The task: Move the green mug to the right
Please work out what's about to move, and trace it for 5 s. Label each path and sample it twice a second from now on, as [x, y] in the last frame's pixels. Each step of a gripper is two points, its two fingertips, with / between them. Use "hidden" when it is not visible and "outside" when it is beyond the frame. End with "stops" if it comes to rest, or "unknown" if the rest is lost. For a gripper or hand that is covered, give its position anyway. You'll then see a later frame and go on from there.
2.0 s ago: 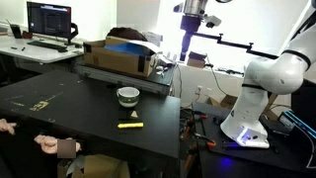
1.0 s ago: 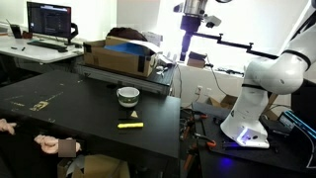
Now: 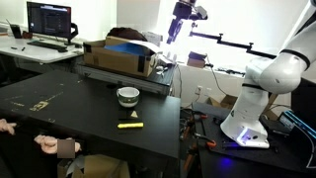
gripper: [172, 42]/[168, 44] [160, 51]/[155, 54] [155, 61]/[150, 65] [154, 64]/[150, 69] [149, 67]/[144, 72] [141, 74]/[138, 79] [139, 80]/[136, 85] [137, 82]/[135, 88] [136, 82]/[133, 87] [137, 83]/[134, 88] [137, 84]/[135, 89]

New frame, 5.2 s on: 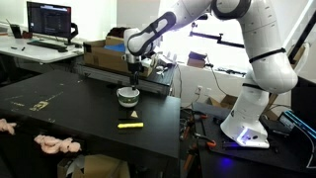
gripper: [137, 84]/[134, 90] [134, 85]/[131, 91] [132, 86]/[129, 91] [131, 86]/[128, 92] [129, 92]/[128, 95] [127, 94]/[126, 95] [127, 94]/[126, 95] [129, 95]/[128, 95] [131, 95]/[130, 96] [134, 96]/[134, 97] [137, 95]/[137, 96]

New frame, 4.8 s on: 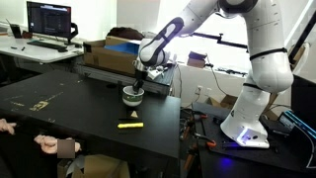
green and white mug: [133, 96] [135, 96] [137, 98] [140, 97] [142, 95] stops
gripper: [136, 95]/[136, 96] [139, 96]/[138, 96] [142, 97]/[141, 98] [144, 98]/[143, 98] [147, 98]/[146, 98] [149, 95]/[148, 95] [149, 95]/[148, 95] [149, 96]/[148, 96] [151, 94]/[145, 96] [152, 92]/[144, 95] [154, 87]/[145, 89]

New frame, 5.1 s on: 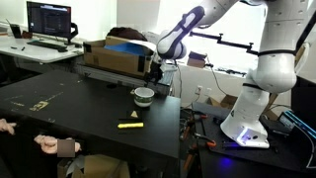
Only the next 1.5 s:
gripper: [154, 85]/[146, 86] [155, 74]/[147, 76] [151, 66]/[146, 69] [146, 66]/[145, 72]

